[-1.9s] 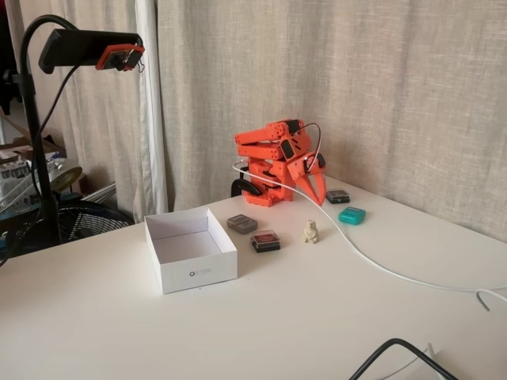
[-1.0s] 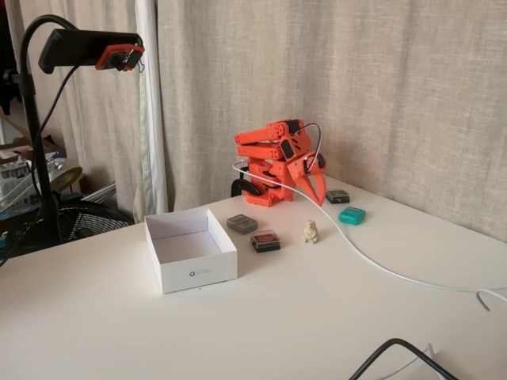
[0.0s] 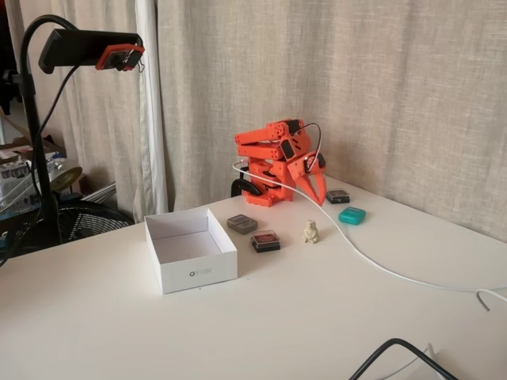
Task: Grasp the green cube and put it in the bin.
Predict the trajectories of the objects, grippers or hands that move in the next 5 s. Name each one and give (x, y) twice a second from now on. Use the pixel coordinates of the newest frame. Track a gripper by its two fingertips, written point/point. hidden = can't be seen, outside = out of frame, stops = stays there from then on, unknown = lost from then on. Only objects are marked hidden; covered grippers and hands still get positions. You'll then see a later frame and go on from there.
gripper: (322, 205)/(322, 205) (349, 193)/(366, 182) (376, 146)/(407, 113) (358, 131)/(398, 110) (343, 184)/(384, 181) (335, 205)/(376, 206) (330, 214)/(371, 216) (330, 216)/(367, 218) (329, 218)/(359, 220) (329, 219)/(358, 222) (329, 220)/(354, 222)

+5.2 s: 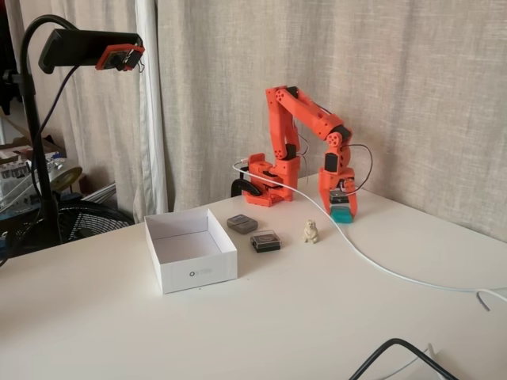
green cube: (341, 215) (343, 215) (358, 192) (319, 179) (217, 184) (203, 207) (215, 250) (213, 254) stops
gripper: (329, 220)/(349, 222) (333, 221)/(350, 222) (369, 214)/(387, 206) (316, 188)/(329, 172) (200, 200)/(206, 184) (196, 214)/(202, 193) (214, 215)/(223, 191) (338, 129)/(355, 86) (354, 60)/(348, 22) (356, 140)/(364, 103) (351, 187)/(369, 162)

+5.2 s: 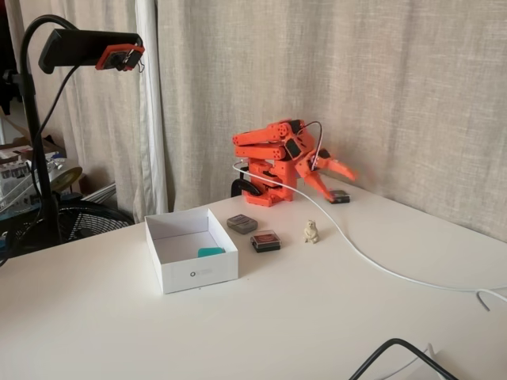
gripper: (334, 200)/(357, 186) (327, 202)/(351, 192) (327, 202)/(351, 192) (330, 203)/(342, 197) (329, 201)/(329, 201) stops

